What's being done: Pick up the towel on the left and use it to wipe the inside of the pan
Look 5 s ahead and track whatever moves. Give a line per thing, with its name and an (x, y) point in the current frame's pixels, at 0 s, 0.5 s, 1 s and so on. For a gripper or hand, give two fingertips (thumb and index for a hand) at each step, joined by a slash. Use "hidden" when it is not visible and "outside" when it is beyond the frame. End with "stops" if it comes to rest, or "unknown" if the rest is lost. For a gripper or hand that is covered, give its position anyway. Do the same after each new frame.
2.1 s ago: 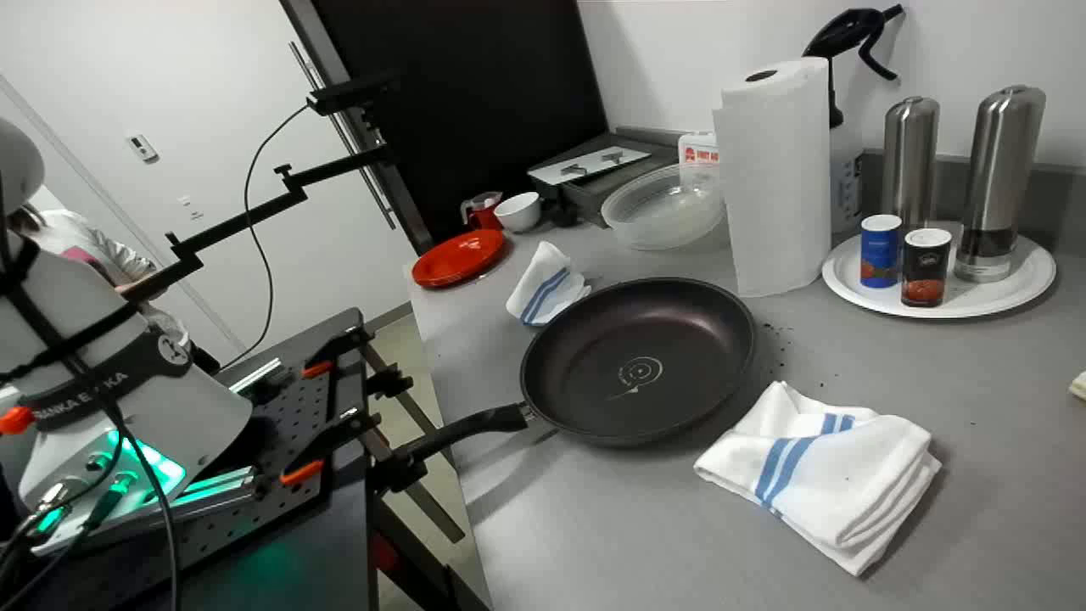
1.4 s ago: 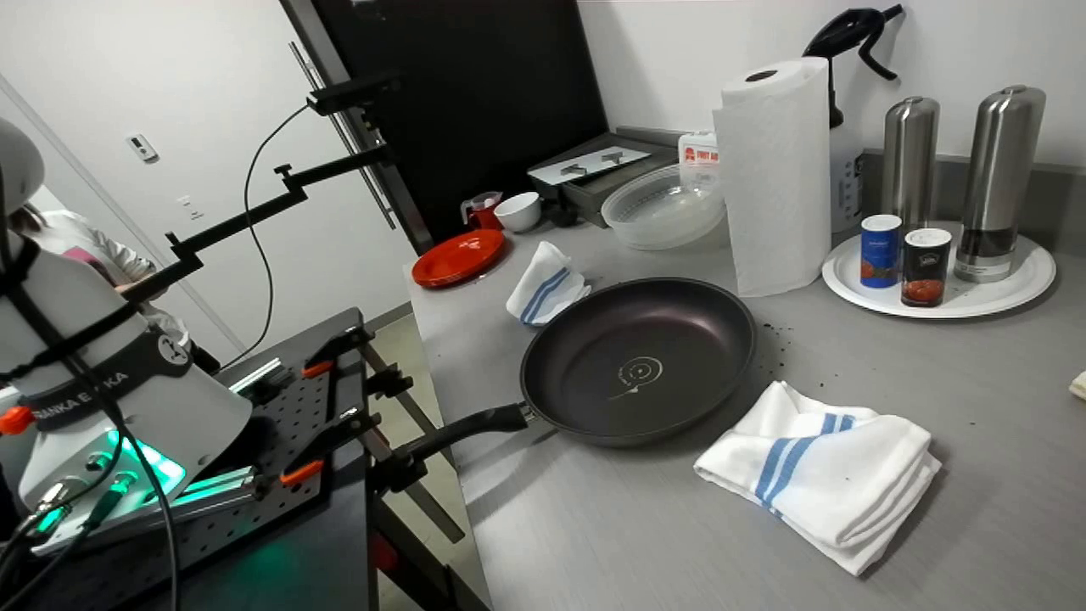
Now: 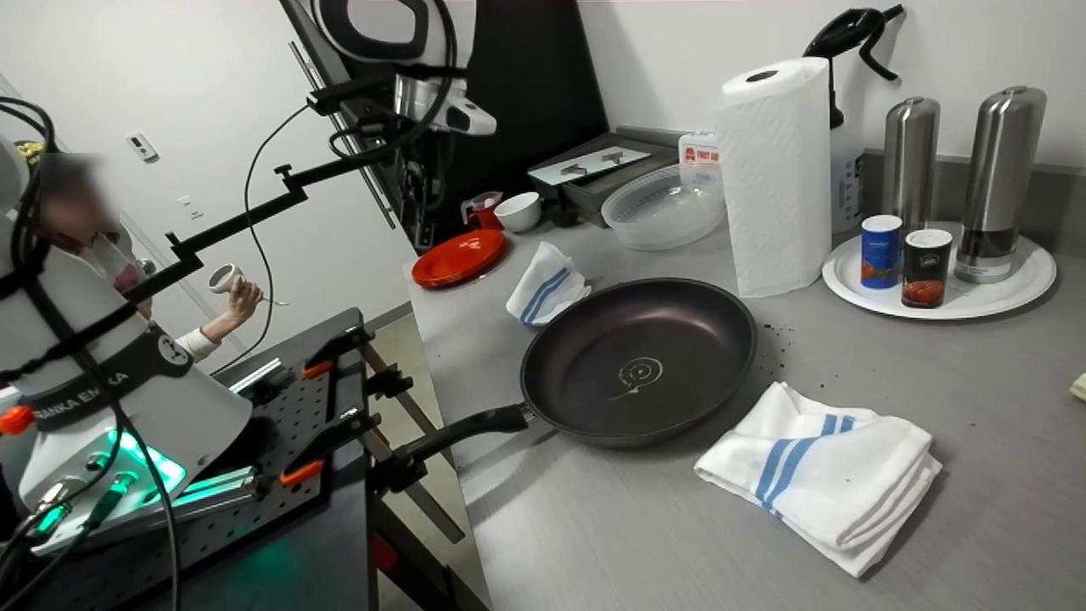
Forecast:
human hand on the right: (238, 280)/(256, 287) (251, 286)/(270, 292) (260, 301)/(278, 305) (265, 303)/(282, 307) (270, 300)/(287, 305) (276, 298)/(292, 304) (282, 300)/(298, 308) (286, 302)/(301, 310) (287, 300)/(302, 309) (278, 294)/(293, 300) (270, 294)/(287, 297)
gripper: (425, 247)/(411, 227) (489, 244)/(471, 224) (523, 258)/(504, 237) (544, 272)/(524, 251) (540, 283)/(520, 262) (538, 290)/(516, 271) (542, 298)/(520, 279) (545, 307)/(524, 289) (543, 307)/(532, 298) (540, 302)/(535, 298) (538, 299)/(532, 294)

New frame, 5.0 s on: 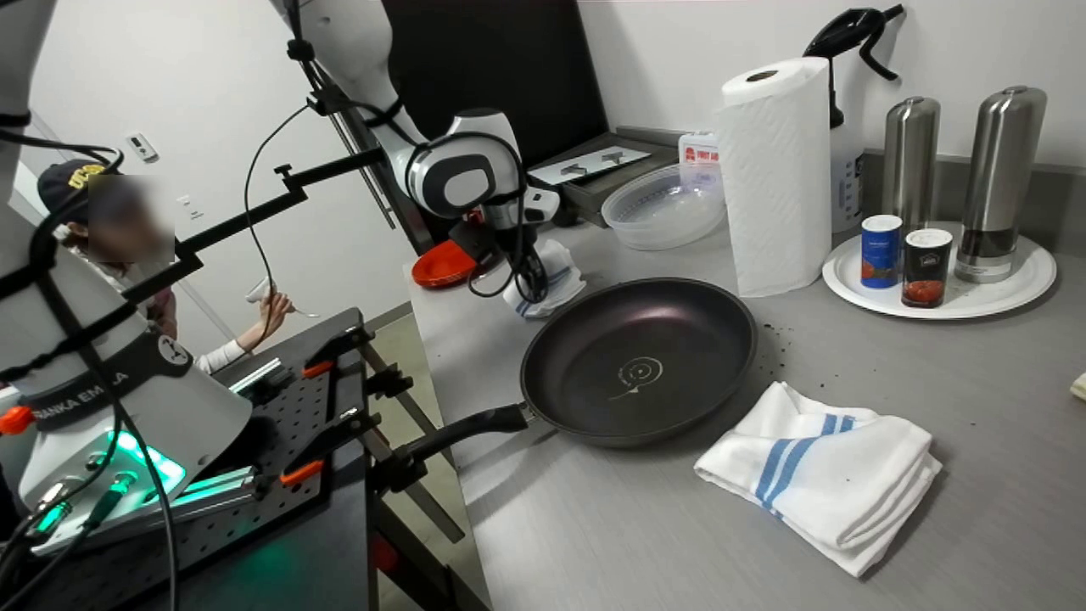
white towel with blue stripes: (545, 278) (543, 275) (545, 270) (545, 231) (544, 193) (545, 175) (585, 190) (608, 227) (616, 258) (607, 277) (600, 290)
human hand on the right: (270, 294)/(287, 297) (264, 292)/(281, 297) (236, 292)/(253, 300) (189, 294)/(208, 296) (150, 297)/(170, 295) (161, 314)/(180, 320) (193, 339)/(211, 346) (200, 352)/(216, 357) outside outside outside
gripper: (538, 299)/(532, 294) (535, 292)/(531, 289) (538, 286)/(534, 283) (554, 261)/(550, 258) (531, 207)/(528, 204) (528, 187)/(525, 183) (572, 209)/(569, 205) (598, 246)/(595, 241) (602, 270)/(600, 264) (589, 288)/(587, 281) (579, 297)/(578, 290)

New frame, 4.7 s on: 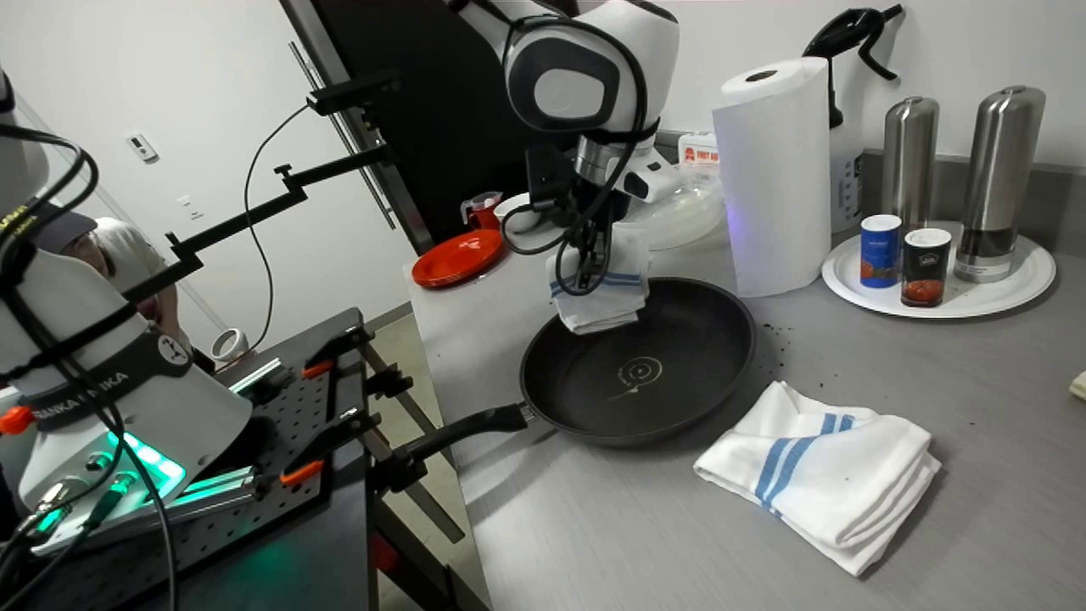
white towel with blue stripes: (599, 280) (601, 298) (611, 312) (605, 317) (600, 322) (602, 322) (613, 325) (632, 332) (668, 349) (689, 342) (710, 336)
gripper: (582, 290)/(581, 284) (582, 305)/(581, 299) (593, 319)/(593, 312) (591, 332)/(591, 325) (583, 333)/(583, 326) (583, 333)/(584, 326) (598, 342)/(598, 335) (618, 348)/(617, 341) (653, 374)/(652, 367) (675, 392)/(673, 385) (707, 384)/(704, 377)

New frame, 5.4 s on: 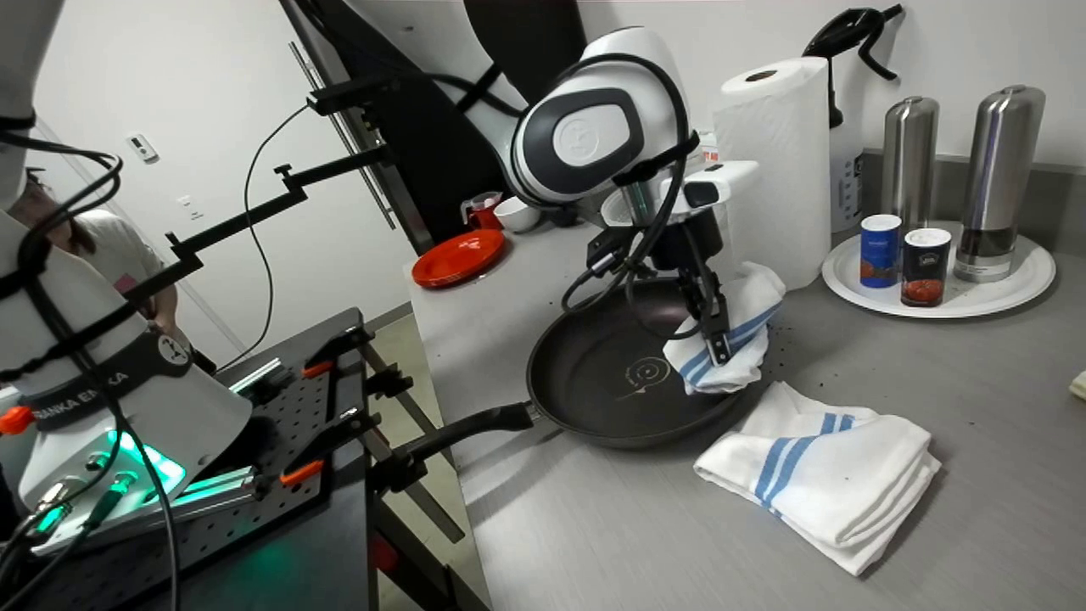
white towel with blue stripes: (726, 331) (642, 297) (533, 234) (477, 215) (480, 231) (517, 256) (545, 267) (552, 275) stops
human hand on the right: outside outside (184, 280)/(203, 285) (224, 268)/(243, 277) (260, 289)/(278, 295) (277, 299)/(294, 306) (272, 301)/(289, 306) (236, 305)/(254, 310) (184, 302)/(202, 307) (150, 297)/(168, 296) (145, 300)/(162, 295)
human hand on the left: outside outside (153, 299)/(164, 308) (161, 298)/(172, 310) (171, 309)/(182, 322) (178, 315)/(189, 328) (178, 315)/(189, 327) (172, 310)/(184, 323) (153, 307)/(165, 317) outside outside
gripper: (724, 363)/(720, 358) (618, 317)/(617, 312) (513, 234)/(513, 230) (463, 224)/(461, 221) (468, 240)/(465, 237) (515, 273)/(512, 268) (540, 279)/(537, 274) (550, 279)/(539, 264) (545, 272)/(530, 248) (519, 239)/(508, 215) (529, 181)/(519, 160)

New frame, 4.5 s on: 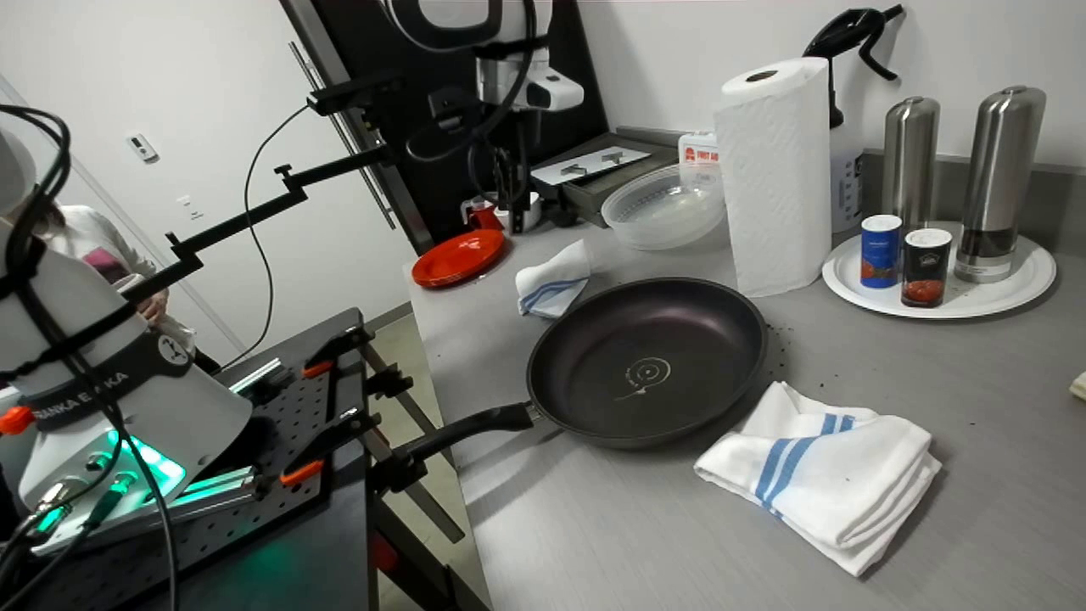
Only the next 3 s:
gripper: (518, 235)/(507, 212) (531, 178)/(521, 157) (570, 158)/(553, 140) stops

